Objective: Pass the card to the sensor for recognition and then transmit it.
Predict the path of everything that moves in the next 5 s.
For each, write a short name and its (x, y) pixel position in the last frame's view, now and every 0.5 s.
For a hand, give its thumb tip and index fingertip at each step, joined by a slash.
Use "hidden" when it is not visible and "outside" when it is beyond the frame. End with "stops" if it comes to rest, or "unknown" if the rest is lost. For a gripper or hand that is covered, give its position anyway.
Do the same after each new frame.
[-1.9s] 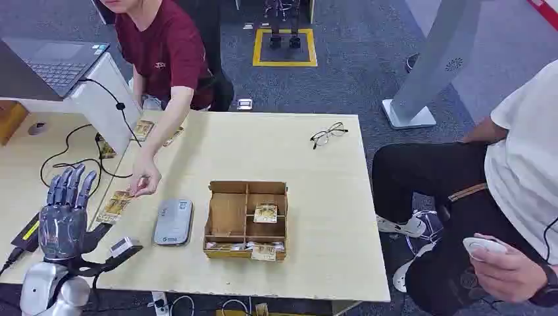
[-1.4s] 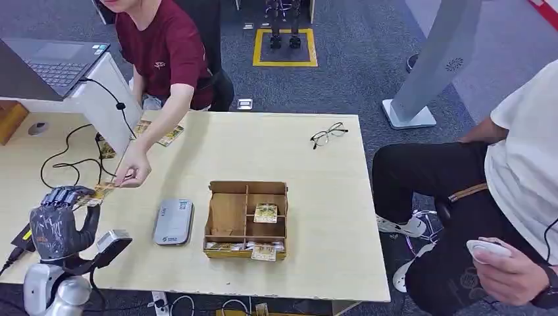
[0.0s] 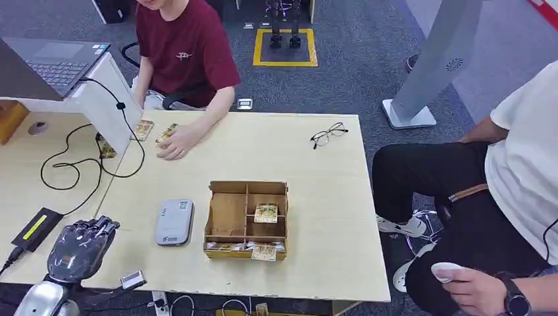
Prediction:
yellow picture card: hidden hidden (142, 222) (159, 222) (175, 222) (185, 223) (194, 228) (194, 227) (196, 222) (185, 190) (174, 159)
robot hand: (113, 231)/(117, 224) (126, 229)/(129, 221) (139, 226)/(142, 218) (155, 225)/(158, 218) (172, 226)/(177, 219) (183, 228)/(188, 220) (193, 236)/(198, 228) (193, 234)/(197, 226) (194, 223)/(197, 216) (181, 193)/(182, 185) (168, 162)/(168, 153)
right hand of person in maroon shirt: (159, 143)/(158, 155) (161, 142)/(159, 152) (164, 144)/(163, 154) (169, 160)/(173, 173) (167, 160)/(176, 175) (169, 160)/(177, 175) (169, 161)/(176, 175) (171, 157)/(176, 170) (175, 144)/(173, 151) stops
hand of person in white shirt: (446, 268)/(434, 274) (432, 250)/(419, 255) (419, 234)/(406, 238) (412, 225)/(398, 230) (410, 220)/(396, 225) (408, 227)/(395, 231) (412, 223)/(398, 227) (421, 198)/(407, 206) (425, 176)/(411, 182) (413, 176)/(398, 182) (401, 176)/(385, 183)

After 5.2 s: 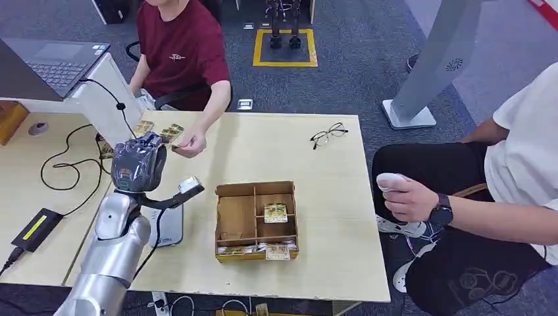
yellow picture card: (170, 147) (168, 143) (166, 139) stops
robot hand: (163, 149)/(162, 141) (171, 182)/(165, 160) (180, 215)/(168, 180) (189, 247)/(175, 204) (199, 271)/(197, 236) (208, 281)/(215, 248) (217, 287)/(231, 256) (222, 279)/(237, 248) (227, 271)/(241, 240) (229, 263)/(242, 229) (229, 264)/(242, 230)
right hand of person in maroon shirt: (179, 145)/(173, 149) (183, 153)/(181, 158) (187, 161)/(188, 166) (197, 173)/(203, 177) (220, 192)/(234, 190) (211, 183)/(222, 184) (204, 176)/(212, 180) (204, 177)/(214, 182) stops
hand of person in white shirt: (396, 175)/(379, 183) (444, 175)/(432, 186) (492, 174)/(484, 188) (524, 174)/(521, 191) (498, 178)/(497, 191) (487, 181)/(480, 188) (479, 183)/(466, 185) stops

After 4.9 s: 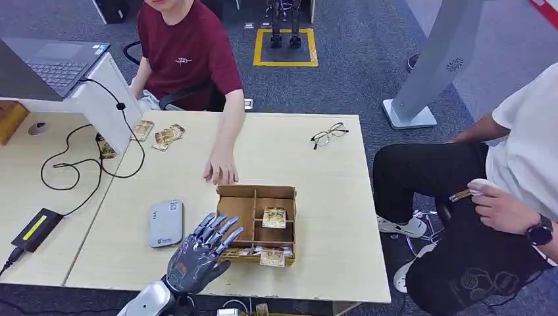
yellow picture card: (235, 251) (235, 251) (235, 251) (231, 254) (229, 253) (222, 234) (210, 203) (197, 180) (185, 157) (180, 152) (166, 141)
robot hand: (229, 263)/(242, 229) (229, 267)/(242, 233) (232, 269)/(245, 236) (228, 261)/(230, 251) (229, 259)/(231, 250) (220, 239)/(224, 231) (206, 209)/(211, 201) (194, 185)/(198, 177) (183, 161)/(186, 152) (175, 158)/(176, 145) (145, 161)/(138, 124)
right hand of person in maroon shirt: (205, 177)/(214, 184) (206, 178)/(214, 184) (206, 178)/(214, 185) (207, 179)/(215, 185) (207, 179)/(215, 186) (203, 168)/(207, 177) (195, 151)/(192, 162) (191, 151)/(187, 160) (187, 150)/(183, 158) (184, 149)/(181, 160) (174, 136)/(170, 150)
hand of person in white shirt: (481, 183)/(468, 186) (478, 182)/(465, 183) (475, 186)/(460, 190) (475, 187)/(460, 191) (519, 157)/(506, 161) (513, 145)/(499, 151) (473, 146)/(456, 154) (464, 153)/(446, 161) (454, 161)/(436, 168) (453, 174)/(435, 179) outside

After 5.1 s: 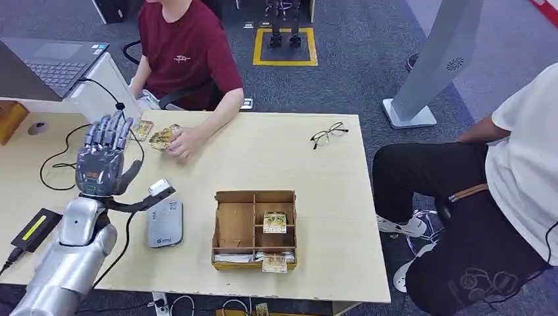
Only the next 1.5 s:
right hand of person in maroon shirt: (172, 134)/(167, 148) (163, 134)/(160, 147) (160, 127)/(154, 140) (162, 128)/(153, 141)
left hand of person in maroon shirt: outside outside (68, 37)/(60, 34) (17, 40)/(5, 39)

